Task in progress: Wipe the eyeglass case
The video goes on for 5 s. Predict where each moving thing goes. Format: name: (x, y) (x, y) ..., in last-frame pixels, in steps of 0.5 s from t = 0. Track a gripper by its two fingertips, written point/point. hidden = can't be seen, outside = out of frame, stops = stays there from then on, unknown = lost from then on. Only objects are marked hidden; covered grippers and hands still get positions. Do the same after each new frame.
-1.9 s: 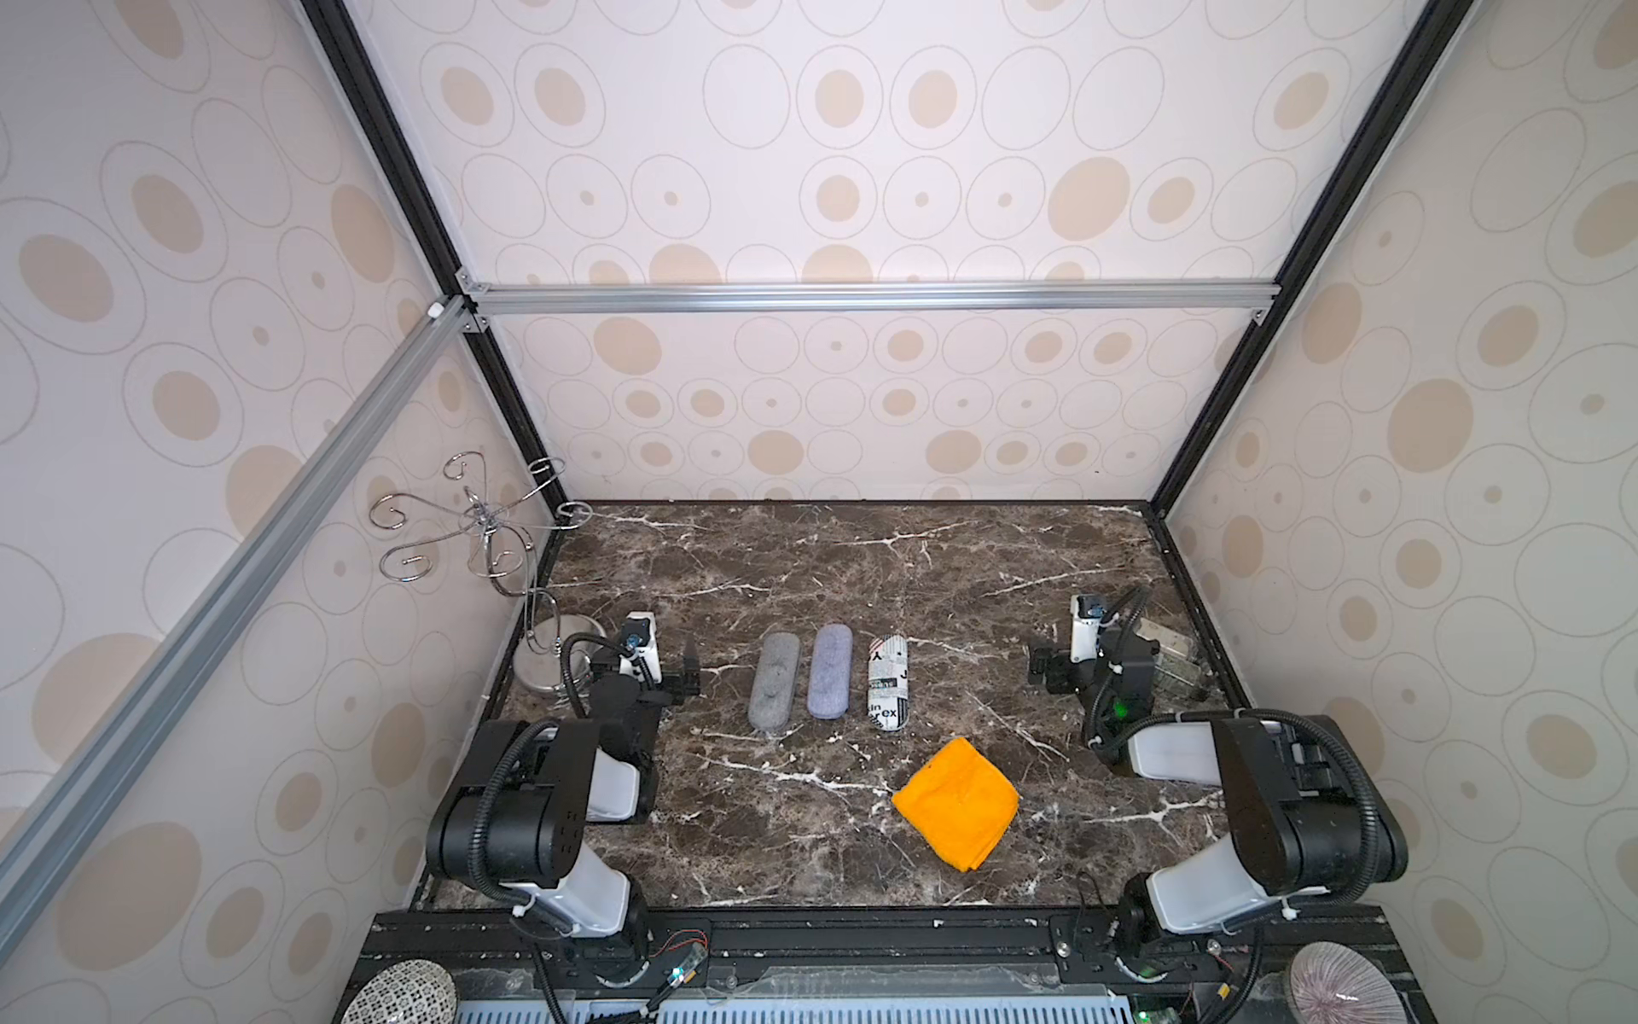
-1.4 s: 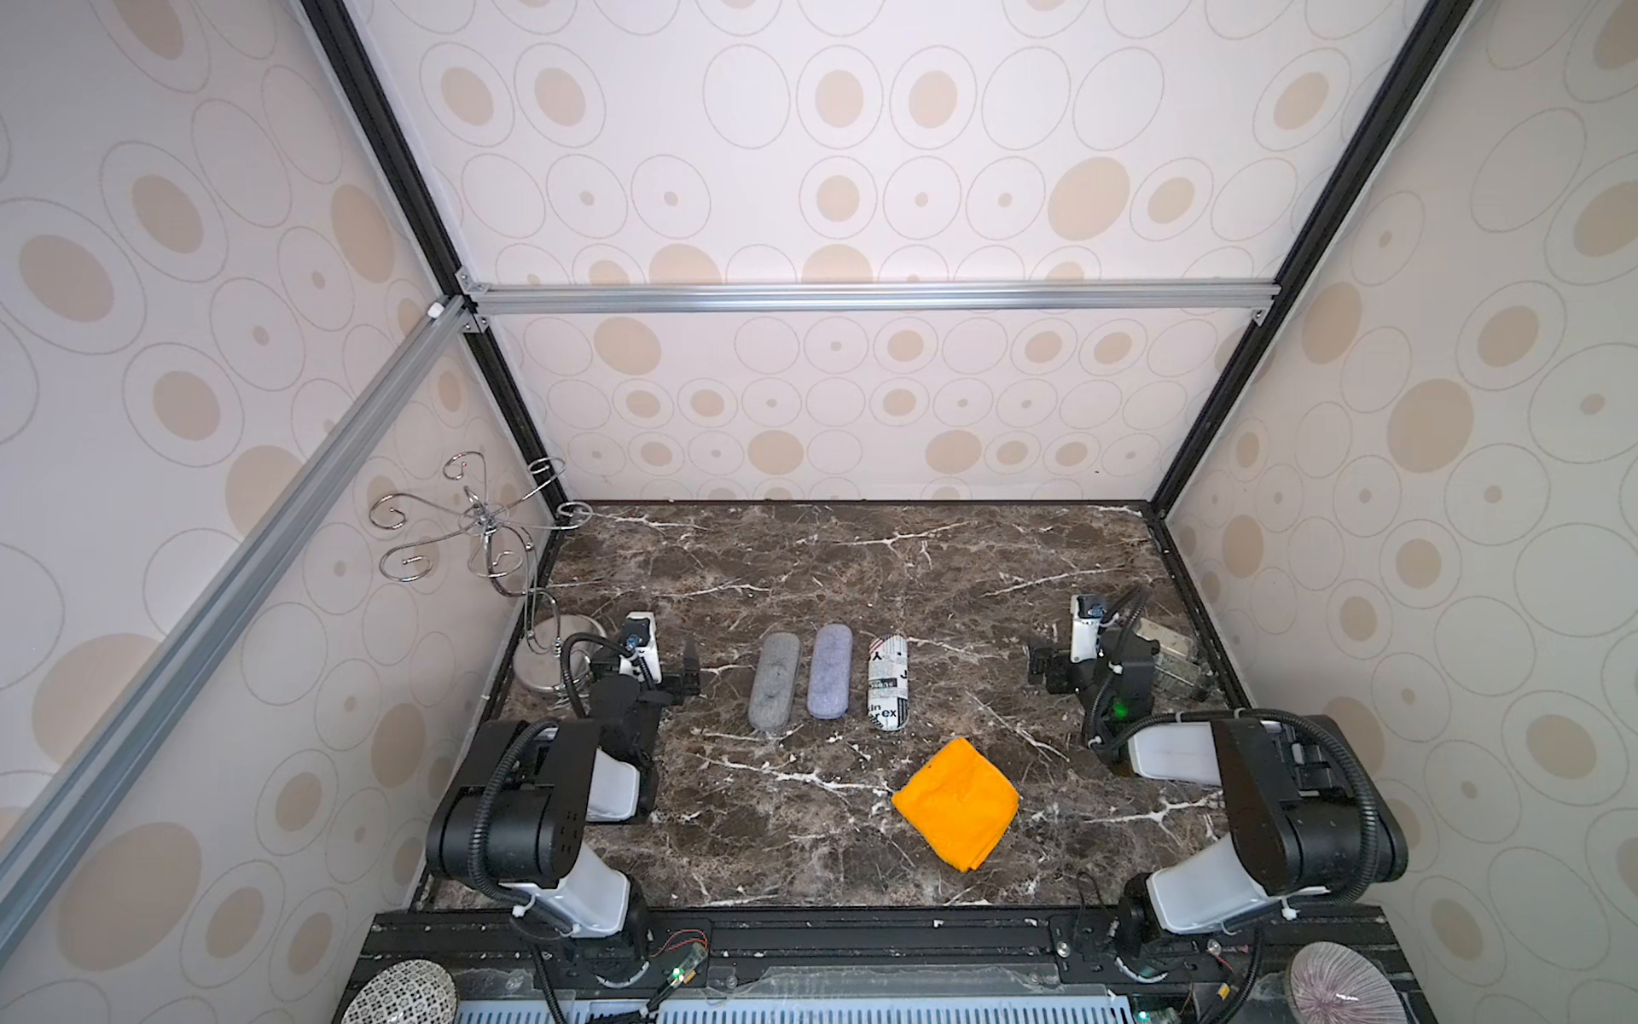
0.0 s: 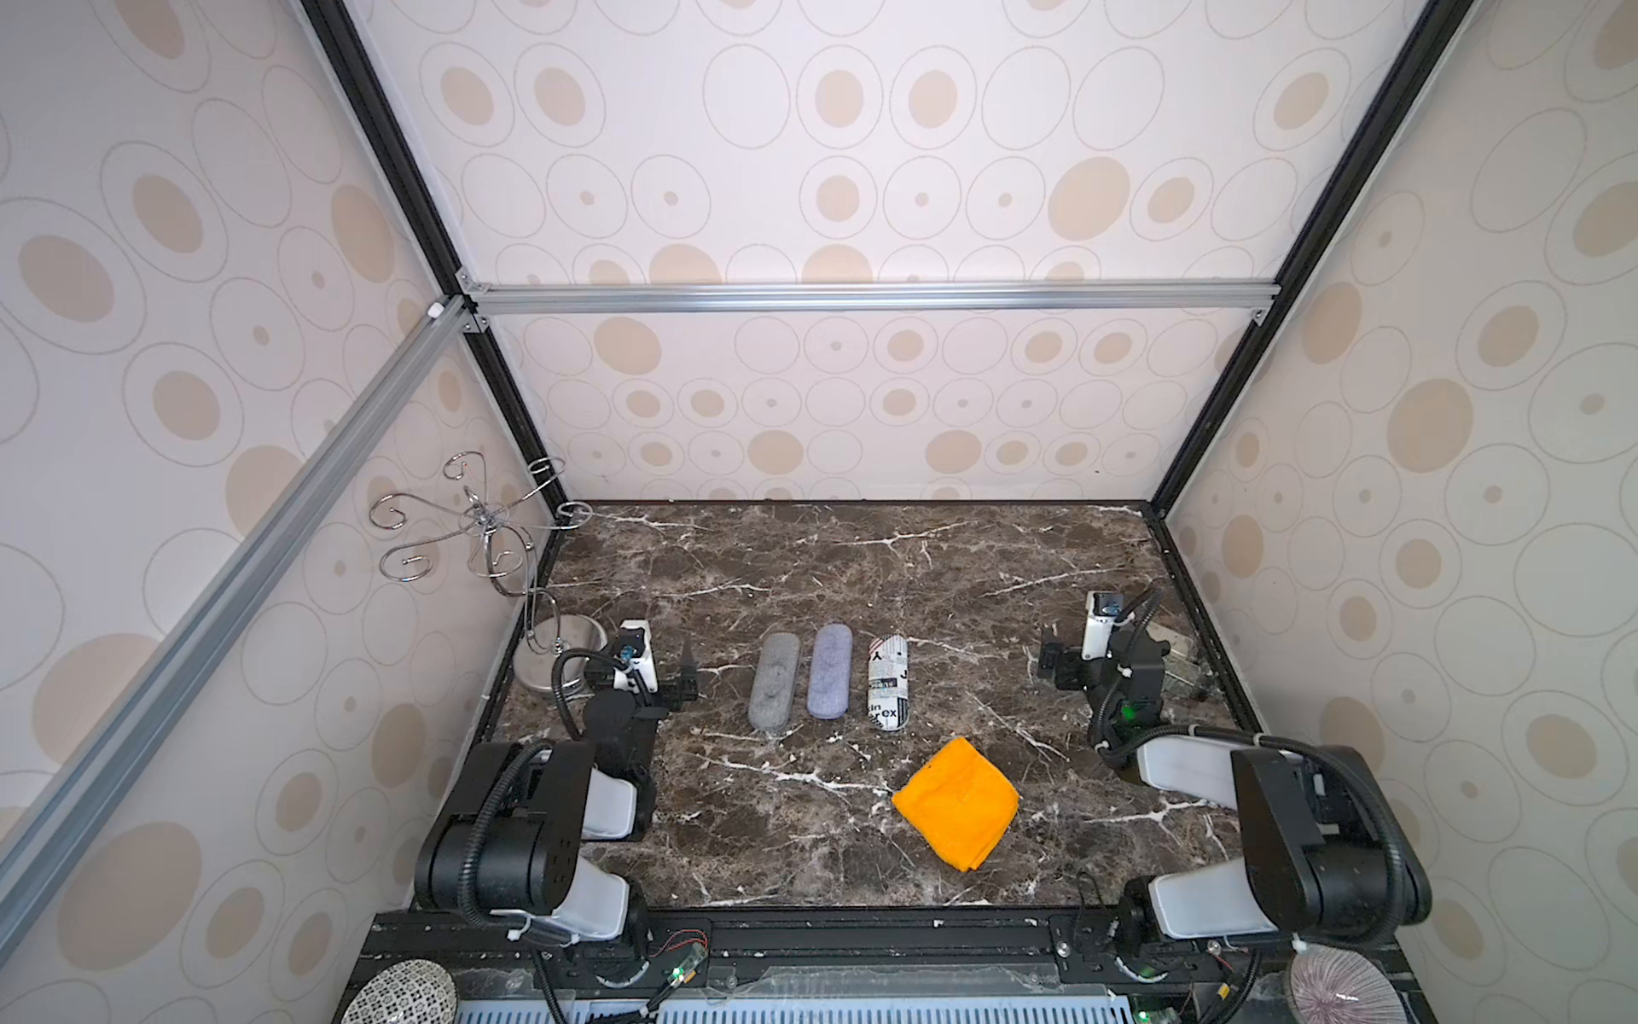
orange cloth: (955, 801) (955, 801) (955, 801) (955, 801) (955, 801) (955, 801) (954, 804) (952, 808) (962, 786) (985, 776) (1006, 773)
left gripper: (688, 648)/(691, 691) (718, 651)/(718, 696) (747, 655)/(744, 700) (782, 663)/(776, 710) (820, 685)/(806, 729) (825, 697)/(809, 740) (823, 701)/(809, 743) (822, 703)/(809, 745) (822, 704)/(809, 745) (860, 692)/(856, 731) (895, 683)/(907, 716)
right gripper: (1042, 637)/(1042, 676) (1022, 647)/(1024, 687) (1001, 658)/(1007, 698) (983, 673)/(992, 716) (966, 720)/(984, 759) (940, 777)/(960, 817) (936, 792)/(953, 824) (939, 795)/(950, 818) (964, 778)/(970, 796) (990, 771)/(996, 788) (1011, 770)/(1017, 787)

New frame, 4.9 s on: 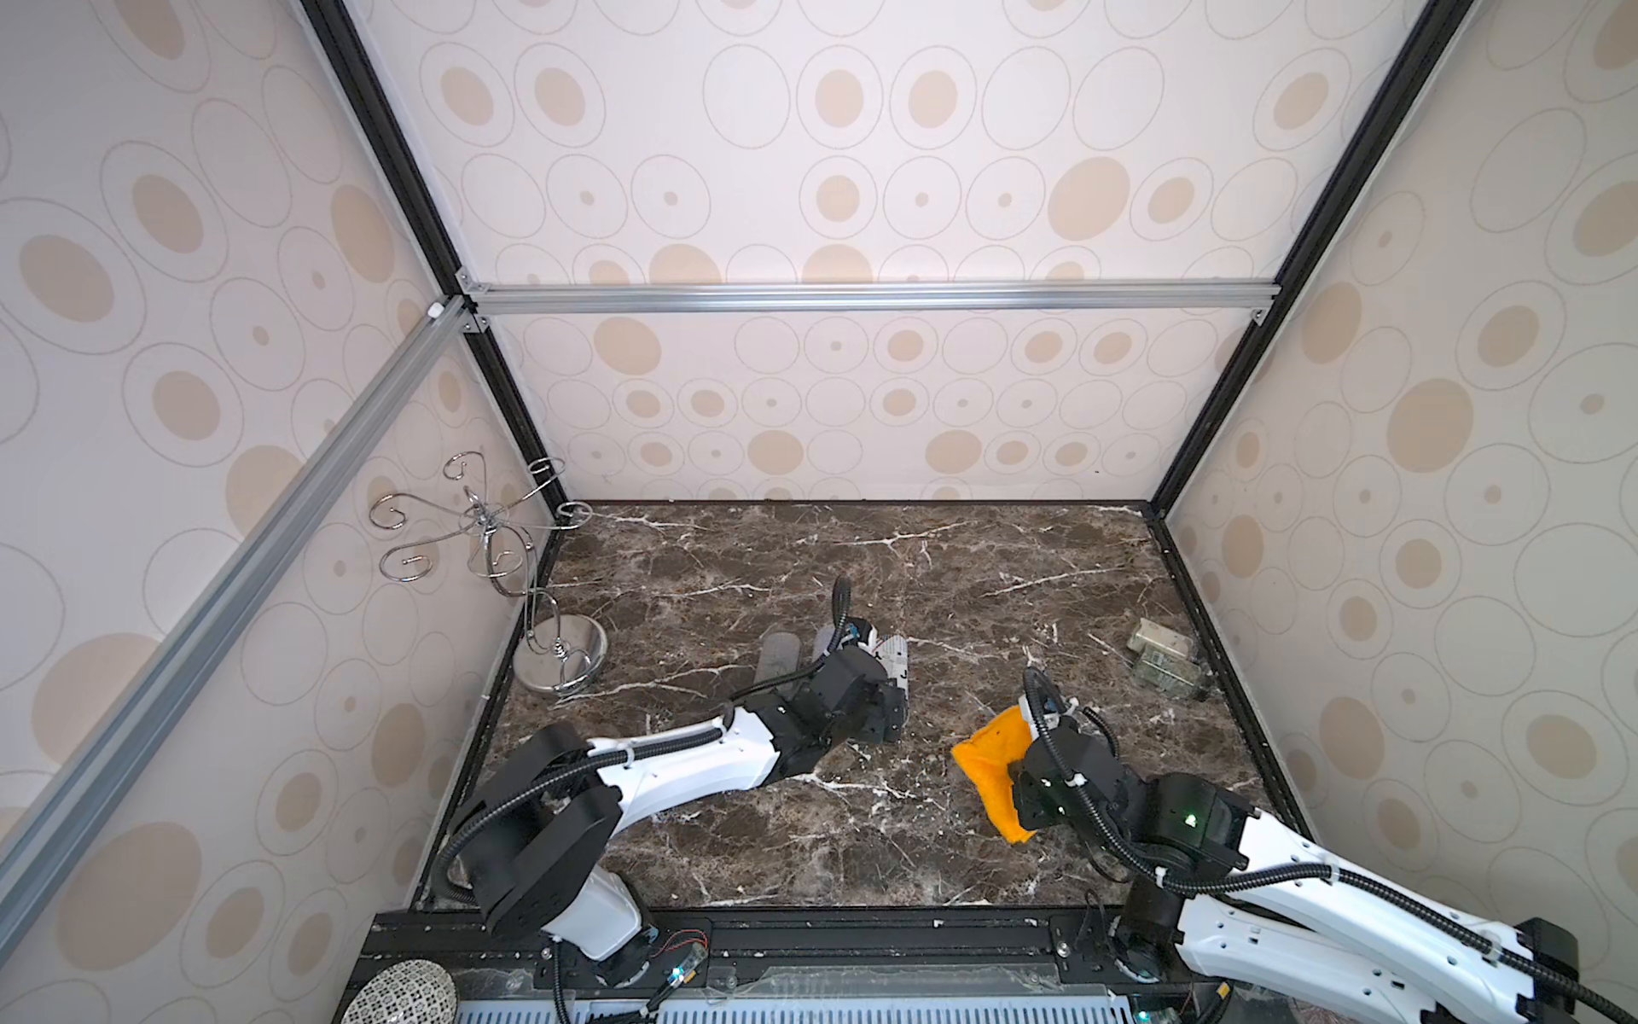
orange cloth: (1006, 771) (1008, 781) (1008, 782) (1008, 784) (1011, 785) (1017, 781) (992, 758) (950, 722) (932, 744) stops
white printed eyeglass case: (888, 684) hidden (888, 684) (888, 684) (889, 683) (893, 681) (893, 698) (893, 743) (895, 759) (900, 769) (907, 777)
left gripper: (898, 681)/(904, 717) (883, 691)/(921, 712) (873, 707)/(918, 727) (870, 713)/(914, 729) (870, 711)/(911, 725) (870, 703)/(909, 720) (863, 714)/(896, 735) (865, 753)/(896, 778) (865, 767)/(894, 794) (870, 775)/(898, 803) (876, 781)/(905, 809)
right gripper: (1011, 768)/(1016, 786) (1014, 776)/(1019, 794) (1014, 777)/(1019, 795) (1014, 778)/(1019, 796) (1016, 778)/(1021, 796) (1022, 776)/(1028, 794) (999, 750)/(1004, 768) (951, 709)/(959, 727) (924, 731)/(933, 747) (922, 743)/(932, 758) (935, 737)/(944, 753)

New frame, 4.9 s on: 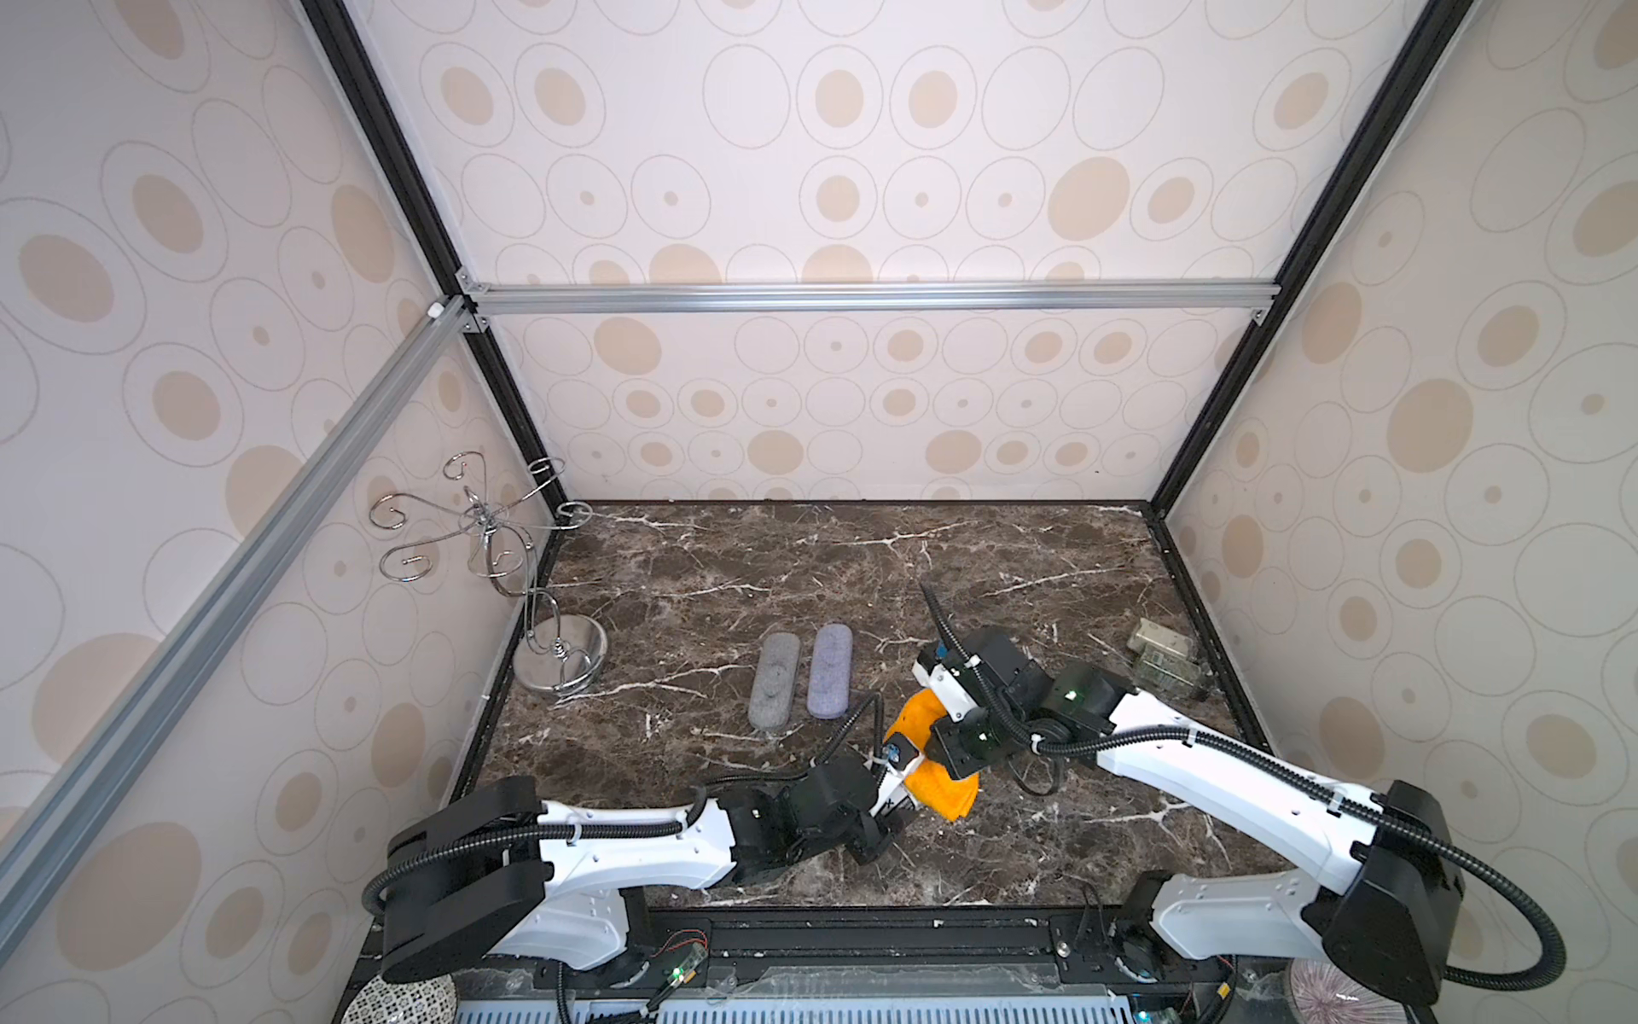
orange cloth: (934, 755) (955, 742) (933, 766) (947, 778) (936, 776) (965, 766) (970, 763) (929, 763) (975, 763) (919, 765) (966, 778)
white printed eyeglass case: (906, 776) (911, 781) (911, 782) (911, 786) (909, 786) (911, 788) (896, 763) (896, 768) (898, 765) (896, 765) (892, 738)
left gripper: (875, 781)/(904, 809) (880, 783)/(909, 812) (880, 786)/(906, 815) (880, 788)/(906, 817) (878, 788)/(904, 817) (880, 787)/(904, 815) (883, 763)/(891, 791) (880, 765)/(886, 791) (883, 763)/(891, 788) (880, 765)/(886, 791) (871, 740)/(882, 764)
right gripper: (929, 740)/(939, 755) (957, 724)/(965, 742) (925, 753)/(935, 765) (940, 765)/(947, 776) (929, 765)/(936, 776) (963, 756)/(969, 768) (970, 755)/(975, 768) (929, 755)/(934, 768) (970, 753)/(975, 768) (916, 763)/(924, 773) (966, 772)/(971, 786)

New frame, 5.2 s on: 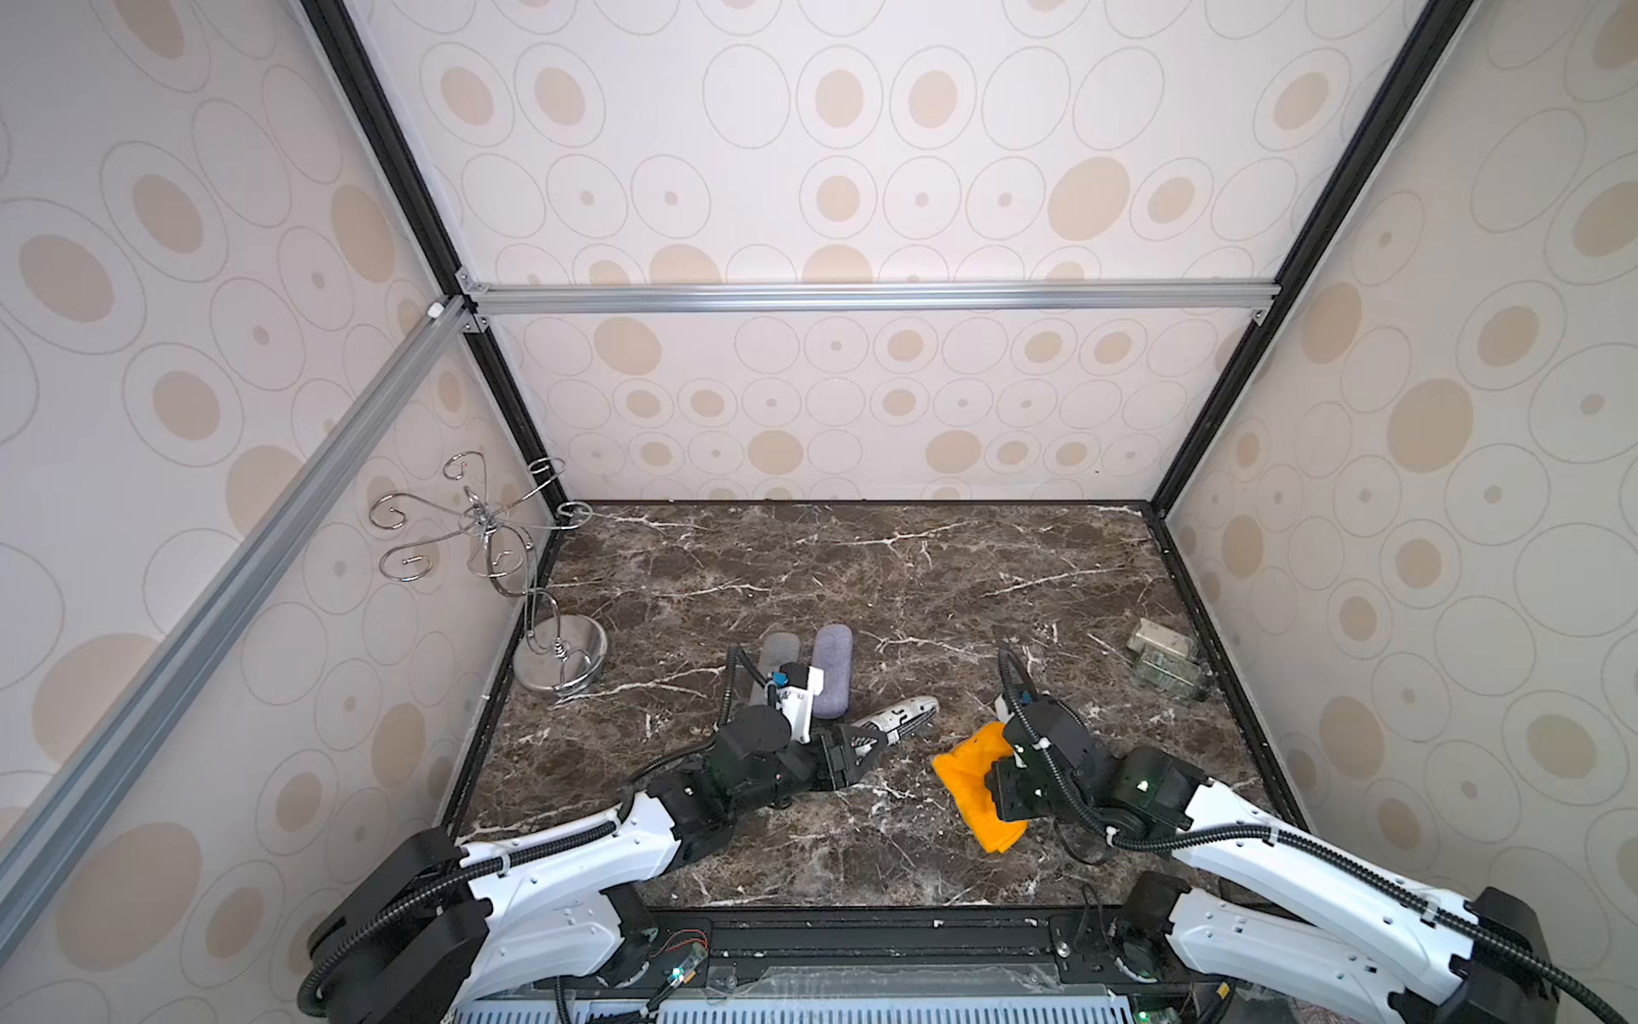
orange cloth: (985, 783) (924, 784) (939, 758) (946, 754) (933, 769) (969, 759) (975, 755) (954, 768) (987, 759) (991, 749) (937, 746)
white printed eyeglass case: (891, 727) (900, 720) (902, 715) (907, 715) (915, 718) (929, 724) (929, 719) (931, 720) (927, 739) (926, 767) (931, 798)
left gripper: (868, 730)/(880, 753) (874, 722)/(887, 745) (877, 718)/(890, 741) (881, 718)/(893, 741) (889, 720)/(899, 743) (901, 721)/(911, 747) (901, 719)/(911, 745) (903, 721)/(913, 745) (897, 742)/(918, 766) (897, 773)/(929, 795) (904, 812)/(944, 826)
right gripper: (985, 776)/(990, 791) (919, 775)/(924, 786) (933, 748)/(938, 758) (941, 744)/(946, 754) (925, 757)/(930, 767) (961, 744)/(966, 754) (967, 740)/(973, 750) (944, 755)/(949, 765) (982, 748)/(987, 758) (988, 739)/(994, 749) (932, 738)/(940, 748)

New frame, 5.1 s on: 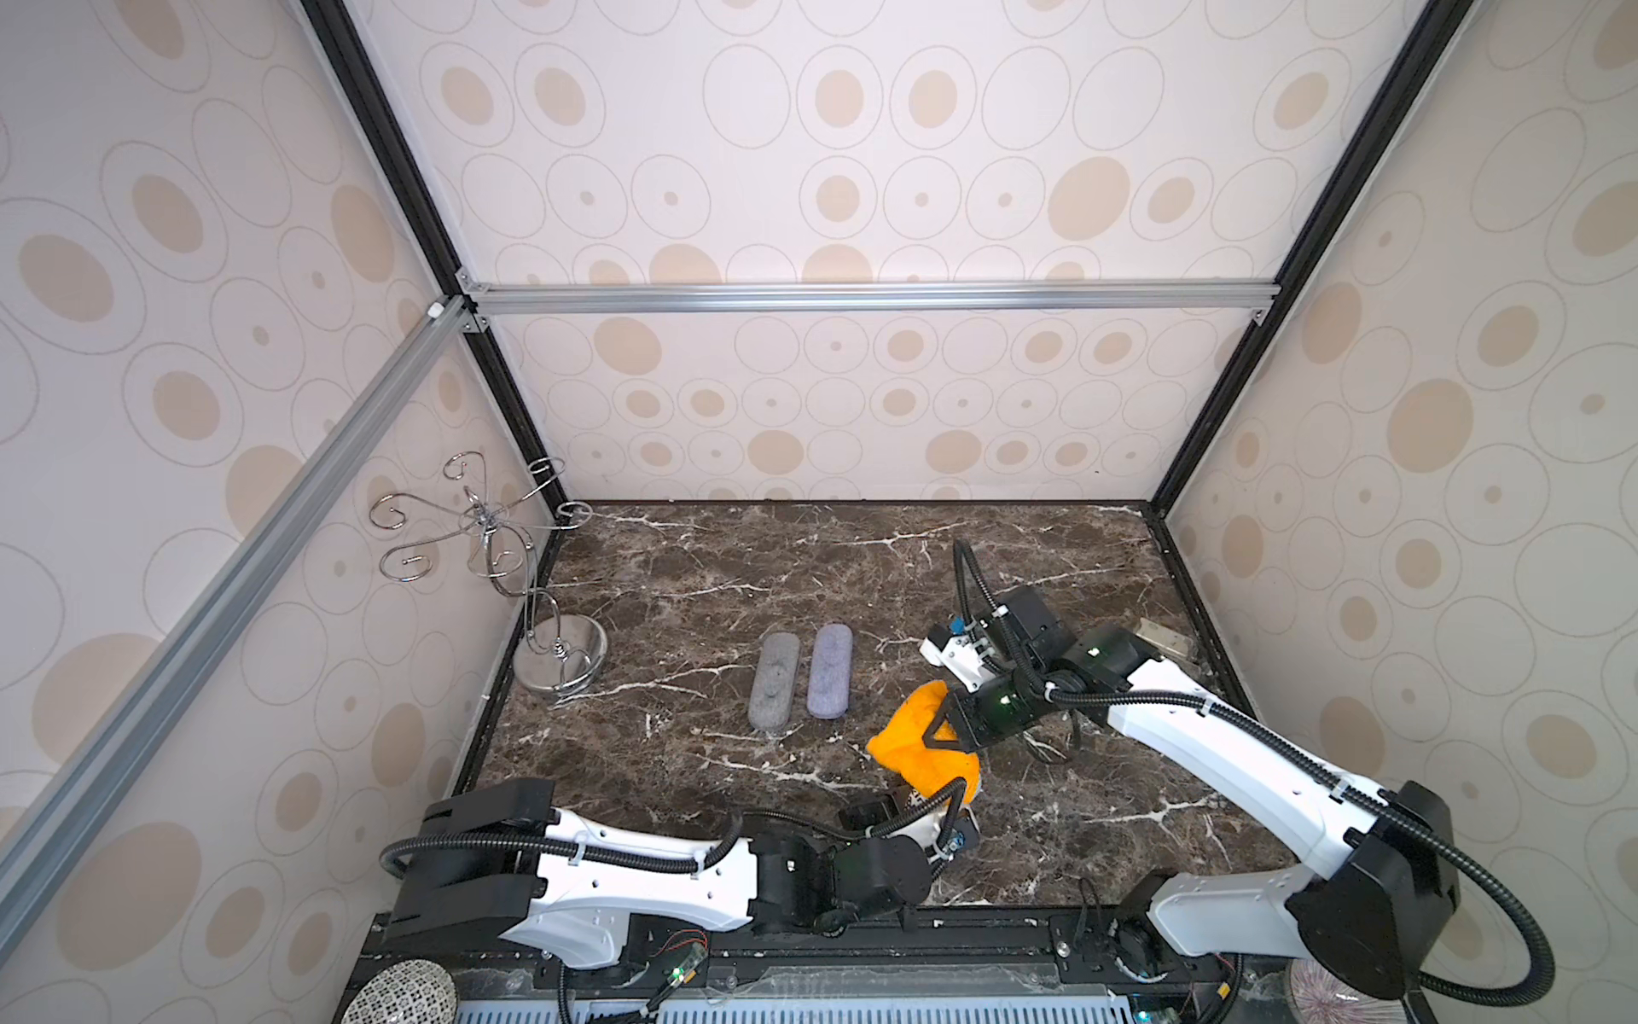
orange cloth: (926, 745) (933, 747) (929, 750) (927, 748) (935, 751) (948, 763) (966, 776) (981, 779) (975, 773) (968, 766) (959, 761)
white printed eyeglass case: (932, 804) (932, 809) (932, 812) (932, 812) (930, 813) (922, 807) (910, 795) (900, 772) (907, 752) (914, 732) (912, 726)
left gripper: (906, 819)/(947, 832) (908, 824)/(950, 834) (909, 827)/(952, 835) (909, 827)/(952, 835) (907, 827)/(949, 836) (896, 817)/(932, 832) (878, 801)/(907, 824) (869, 774)/(894, 800) (878, 755)/(897, 780) (887, 735)/(900, 761) (888, 729)/(898, 754)
right gripper: (921, 737)/(929, 748) (928, 740)/(935, 751) (924, 745)/(932, 755) (922, 743)/(930, 753) (931, 744)/(939, 755) (944, 755)/(951, 765) (962, 767)/(967, 777) (974, 769)/(979, 779) (968, 760)/(973, 770) (962, 751)/(967, 761) (951, 749)/(956, 759)

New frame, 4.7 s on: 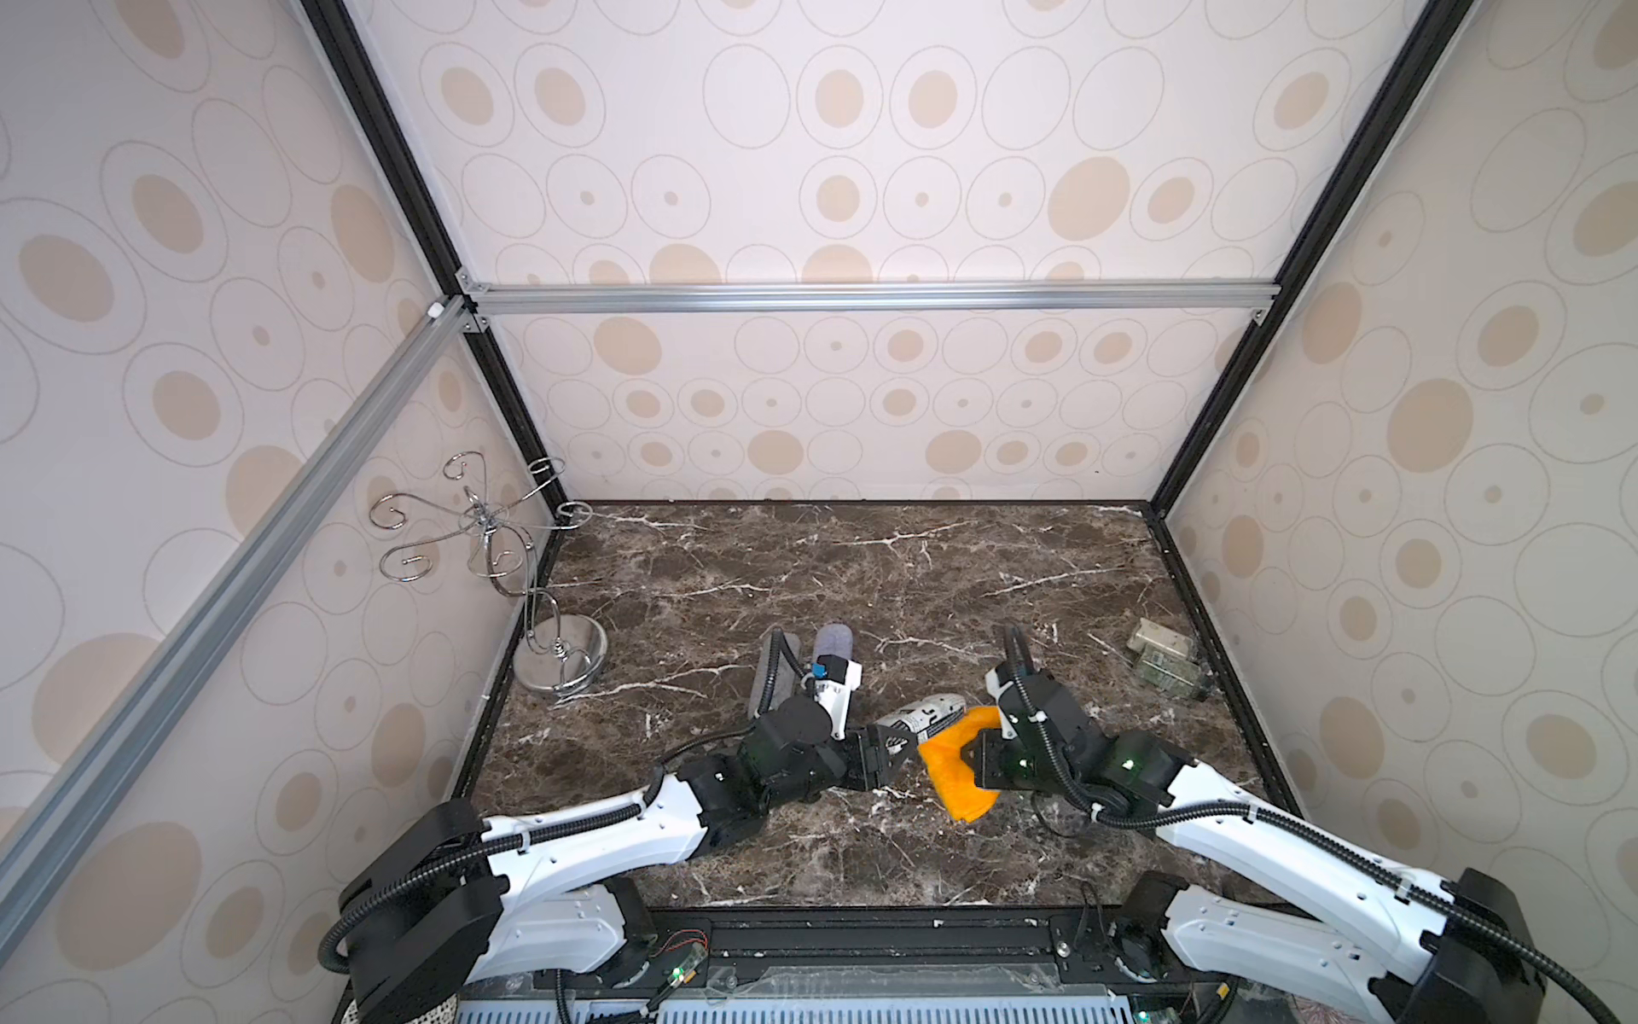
orange cloth: (965, 763) (955, 760) (977, 749) (1011, 742) (985, 765) (988, 771) (988, 775) (997, 778) (1010, 780) (1032, 774) (1054, 769)
white printed eyeglass case: (916, 724) (909, 727) (899, 733) (878, 753) (870, 773) (865, 786) (876, 805) (895, 815) (915, 816) (933, 789) (951, 761)
left gripper: (891, 727)/(901, 753) (886, 730)/(896, 755) (871, 736)/(888, 764) (852, 755)/(873, 781) (842, 778)/(868, 801) (834, 791)/(865, 817) (839, 806)/(867, 840) (865, 823)/(898, 854) (894, 832)/(933, 857) (911, 804)/(951, 829) (929, 777)/(969, 800)
right gripper: (960, 748)/(965, 758) (944, 750)/(950, 760) (970, 739)/(975, 749) (1008, 732)/(1014, 742) (985, 755)/(990, 765) (985, 758)/(990, 768) (985, 762)/(990, 772) (994, 767)/(999, 777) (1008, 770)/(1013, 780) (1031, 765)/(1036, 778) (1054, 761)/(1059, 775)

